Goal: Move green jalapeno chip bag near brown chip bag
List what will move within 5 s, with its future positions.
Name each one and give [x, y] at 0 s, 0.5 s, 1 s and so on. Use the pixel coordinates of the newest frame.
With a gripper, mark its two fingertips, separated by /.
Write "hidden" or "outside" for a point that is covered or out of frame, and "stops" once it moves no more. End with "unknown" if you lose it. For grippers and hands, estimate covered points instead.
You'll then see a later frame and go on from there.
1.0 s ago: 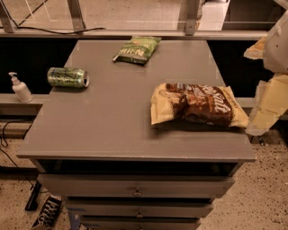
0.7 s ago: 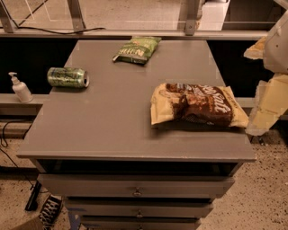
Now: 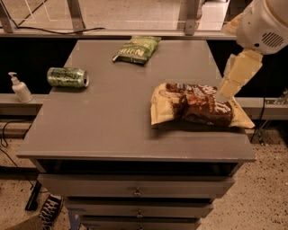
green jalapeno chip bag: [137, 50] [137, 50] [137, 50] [137, 50] [137, 50] [137, 50] [137, 50] [137, 50] [135, 51] [131, 51] [131, 46]
robot gripper: [220, 99]/[223, 30] [185, 79]/[193, 14] [173, 72]/[183, 9] [169, 70]/[184, 11] [151, 67]/[171, 19] [131, 65]/[152, 24] [117, 67]/[137, 31] [118, 71]/[135, 38] [125, 69]/[137, 41] [130, 57]/[134, 44] [135, 46]/[136, 41]

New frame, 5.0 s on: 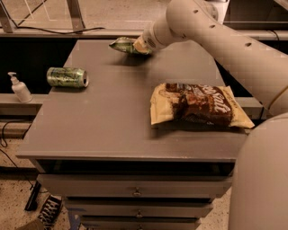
green jalapeno chip bag: [131, 46] [132, 47] [121, 53] [114, 60] [119, 67] [125, 73] [134, 76] [137, 77] [139, 77] [136, 87] [136, 87]
robot gripper: [135, 46]/[136, 41] [137, 42]/[139, 39] [128, 43]/[130, 39] [122, 47]/[124, 43] [127, 56]/[130, 52] [135, 64]/[137, 59] [144, 68]/[147, 64] [148, 70]/[151, 65] [150, 71]/[153, 66] [144, 87]/[163, 57] [140, 95]/[171, 53]

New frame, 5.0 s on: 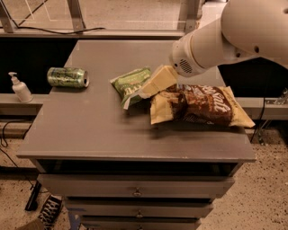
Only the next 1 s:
robot gripper: [140, 95]/[171, 53] [161, 83]/[197, 36] [194, 66]/[238, 22]

